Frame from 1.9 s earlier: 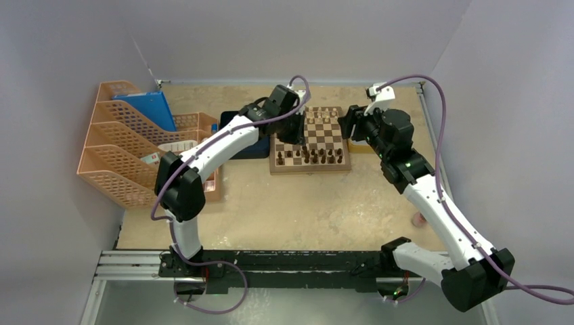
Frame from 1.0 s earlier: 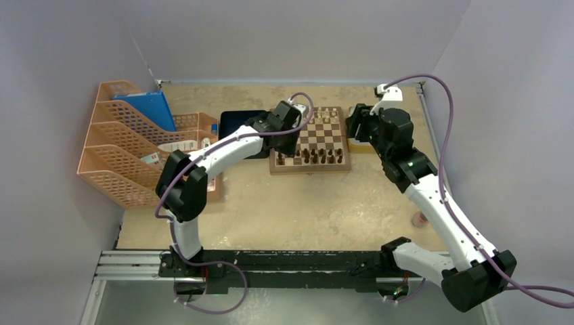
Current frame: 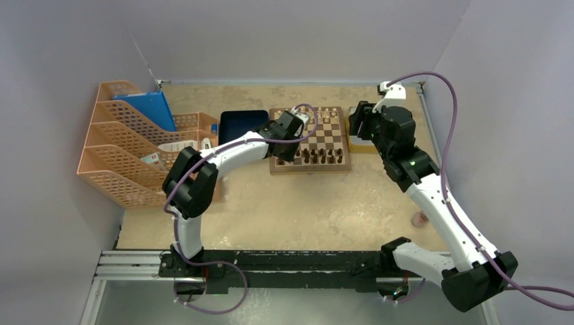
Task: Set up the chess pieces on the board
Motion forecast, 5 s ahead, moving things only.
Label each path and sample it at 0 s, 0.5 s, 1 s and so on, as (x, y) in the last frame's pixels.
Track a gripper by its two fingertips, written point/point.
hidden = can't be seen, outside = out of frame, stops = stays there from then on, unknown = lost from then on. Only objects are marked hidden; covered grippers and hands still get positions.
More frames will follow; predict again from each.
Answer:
robot's left gripper: (290, 157)/(291, 157) (290, 157)/(292, 158) (290, 158)/(293, 159) (286, 157)/(295, 161) (293, 143)/(304, 146) (286, 154)/(298, 156) (285, 154)/(296, 157) (282, 153)/(294, 155) (280, 151)/(292, 154) (276, 155)/(286, 156) (278, 143)/(285, 143)
robot's right gripper: (351, 116)/(368, 116) (351, 113)/(369, 113) (352, 113)/(370, 113) (351, 112)/(368, 113) (361, 112)/(371, 117) (370, 118)/(375, 125) (372, 117)/(375, 125) (368, 130)/(371, 138) (367, 132)/(369, 138) (368, 129)/(369, 132) (363, 114)/(366, 115)

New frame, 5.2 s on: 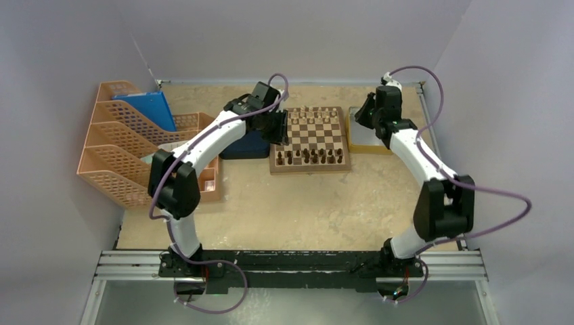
dark chess piece: hidden hidden hidden hidden hidden hidden hidden hidden (338, 121) (318, 125) (312, 129)
robot's left gripper: (282, 143)/(288, 143) (291, 149)/(296, 150) (290, 154)/(296, 156) (289, 158)/(295, 159) (291, 158)/(294, 159) (298, 158)/(301, 159) (299, 157)/(302, 158) (299, 150)/(306, 153) (303, 124)/(309, 122) (311, 115)/(315, 112) (309, 124)/(314, 122)
robot's right gripper: (358, 115)/(361, 116) (368, 110)/(371, 111) (369, 114)/(372, 115) (369, 115)/(372, 116) (370, 115)/(373, 116) (371, 115)/(374, 116) (372, 115)/(375, 116) (371, 115)/(374, 115) (337, 123)/(340, 122) (316, 130)/(318, 128) (312, 131)/(315, 128)

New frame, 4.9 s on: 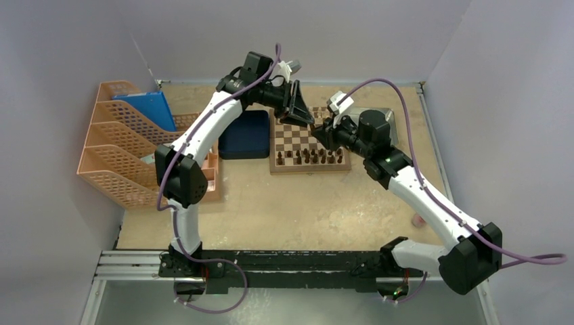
robot's left gripper: (309, 124)/(314, 121) (312, 126)/(316, 125) (312, 127)/(315, 126) (313, 124)/(315, 123) (306, 130)/(308, 129) (302, 145)/(305, 146) (287, 150)/(291, 151) (287, 153)/(291, 154) (289, 157)/(293, 158) stops
robot's right gripper: (312, 131)/(315, 129) (311, 132)/(313, 130) (311, 132)/(313, 130) (311, 130)/(314, 128) (305, 132)/(327, 117) (321, 114)/(348, 101) (328, 116)/(355, 103) (330, 117)/(357, 104) (331, 115)/(359, 103) stops

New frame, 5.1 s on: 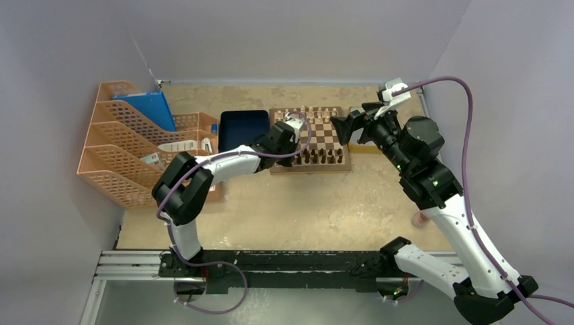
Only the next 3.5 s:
robot's left gripper: (290, 157)/(293, 158) (291, 156)/(294, 157) (291, 156)/(294, 158) (290, 156)/(295, 159) (290, 147)/(299, 151) (291, 132)/(306, 135) (265, 148)/(283, 148) (261, 177)/(278, 180)
robot's right gripper: (333, 115)/(362, 103) (333, 116)/(362, 103) (334, 116)/(363, 104) (334, 116)/(364, 104) (334, 117)/(363, 105) (333, 125)/(360, 122) (336, 130)/(362, 132) (337, 143)/(361, 149)

